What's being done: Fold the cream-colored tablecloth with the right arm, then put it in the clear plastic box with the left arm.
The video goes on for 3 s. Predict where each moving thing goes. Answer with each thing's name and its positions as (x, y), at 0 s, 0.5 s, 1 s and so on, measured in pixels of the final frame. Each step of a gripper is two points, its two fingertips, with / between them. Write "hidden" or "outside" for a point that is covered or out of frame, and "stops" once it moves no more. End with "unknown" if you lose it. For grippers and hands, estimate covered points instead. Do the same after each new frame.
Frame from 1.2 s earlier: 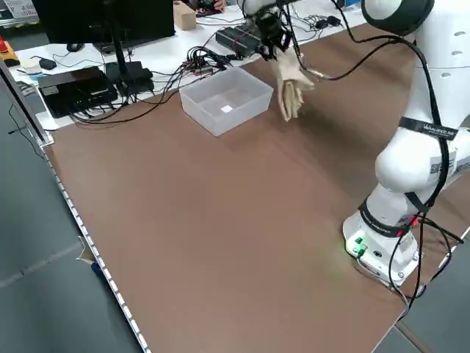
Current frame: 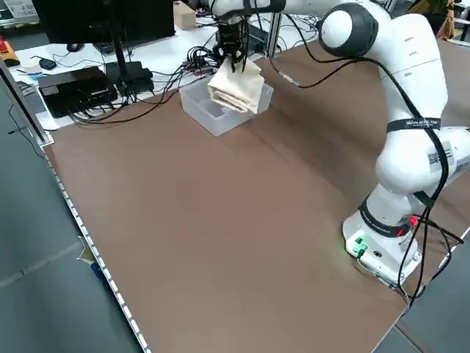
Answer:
cream-colored tablecloth: (237, 87) (228, 92) (228, 94) stops
black robot gripper: (233, 71)/(236, 69) (227, 82)/(231, 79) (218, 69)/(235, 70) (210, 56)/(239, 60) (221, 33)/(246, 31) (235, 16)/(258, 9) (263, 23)/(286, 15)

